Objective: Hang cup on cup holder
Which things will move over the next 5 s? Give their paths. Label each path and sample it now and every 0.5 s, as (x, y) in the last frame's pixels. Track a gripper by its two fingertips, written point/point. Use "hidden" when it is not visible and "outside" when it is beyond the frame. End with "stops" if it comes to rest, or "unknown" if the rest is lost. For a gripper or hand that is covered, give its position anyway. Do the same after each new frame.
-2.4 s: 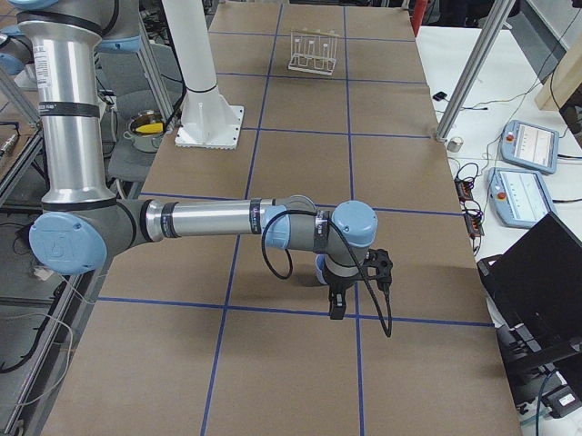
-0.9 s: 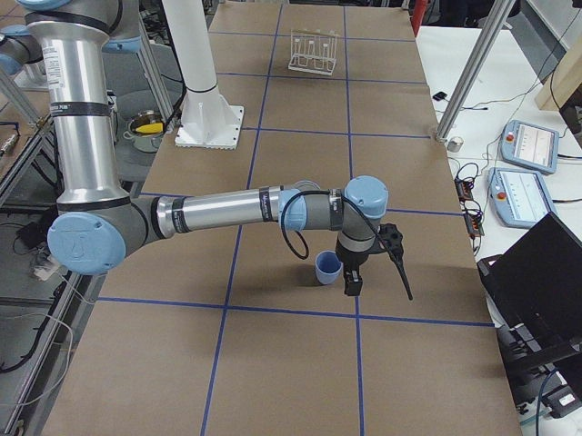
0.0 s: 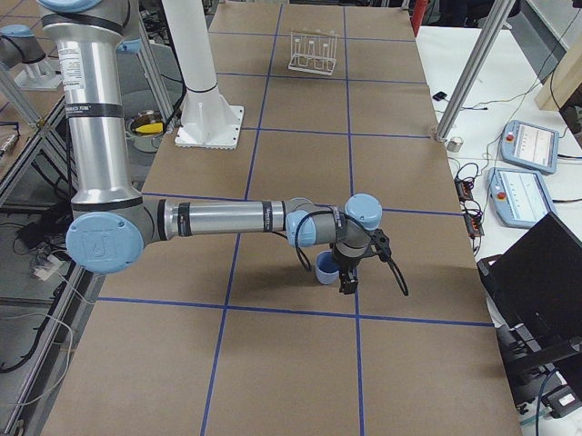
light blue cup: (327, 268) (327, 268) (331, 260) (336, 247) (342, 234) (360, 187) (355, 141) (342, 103) (321, 73) (300, 43) (289, 28)
robot's left gripper: outside outside outside outside outside outside outside (354, 9)/outside (327, 11)/outside (311, 18)/outside (301, 27)/(314, 3)
robot's right gripper: (334, 264)/(342, 291) (330, 264)/(339, 291) (327, 267)/(335, 288) (333, 274)/(333, 275) (347, 243)/(347, 245) (363, 195)/(364, 197) (358, 153)/(359, 155) (340, 113)/(340, 115) (314, 72)/(314, 74) (292, 45)/(292, 47) (285, 41)/(285, 42)

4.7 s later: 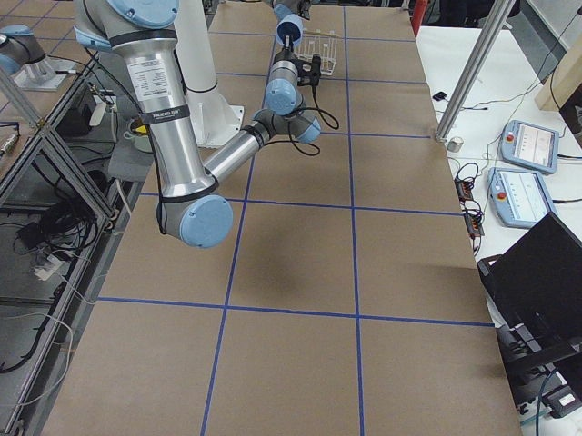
light blue cup: (290, 29) (288, 27) (286, 25) (284, 23) (284, 23) (283, 22) (283, 22) (291, 24) (302, 26) (318, 29) (337, 31)
robot's left gripper: (306, 23)/outside (297, 29)/(310, 6) (288, 31)/(301, 8) (282, 31)/(296, 8) (280, 32)/(294, 8) (280, 31)/(294, 9) (281, 28)/(291, 11) (279, 27)/(289, 10) (298, 27)/(306, 10) (323, 37)/(327, 24) (338, 32)/(341, 28)
robot's right gripper: (287, 42)/(287, 43) (284, 40)/(284, 41) (285, 39)/(285, 41) (284, 39)/(284, 41) (284, 39)/(283, 41) (284, 39)/(283, 41) (286, 32)/(285, 49) (289, 32)/(287, 58) (307, 58)/(307, 86) (357, 121)/(361, 149) (387, 191)/(390, 221)

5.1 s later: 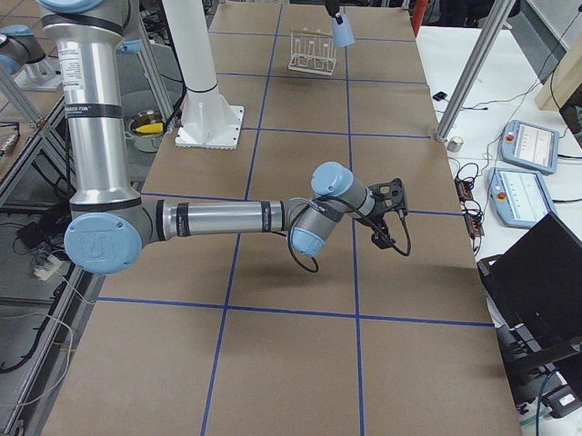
light blue cup: (342, 32) (337, 31) (332, 31) (329, 32) (329, 35) (328, 38) (326, 42) (325, 47) (324, 50) stops
robot's left gripper: (340, 27)/(342, 26) (340, 18)/(340, 24) (333, 20)/(332, 28) (332, 24)/(331, 32) (331, 27)/(330, 36) (331, 30)/(330, 38) (329, 31)/(328, 40) (328, 34)/(327, 42) stops
robot's right gripper: (388, 210)/(393, 239) (372, 262)/(381, 289) (348, 268)/(356, 295) (343, 260)/(350, 288) (342, 257)/(349, 285) stops

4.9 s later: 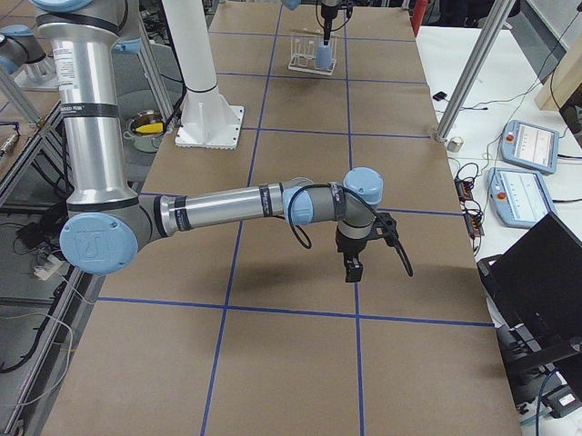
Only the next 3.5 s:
robot's left gripper: (328, 36)/(327, 47) (332, 30)/(331, 42) (344, 4)/(342, 15) outside outside stops
robot's right gripper: (341, 253)/(349, 281) (341, 253)/(349, 280) (343, 253)/(351, 281) (340, 258)/(346, 287) (330, 276)/(332, 306) (325, 282)/(325, 313) stops

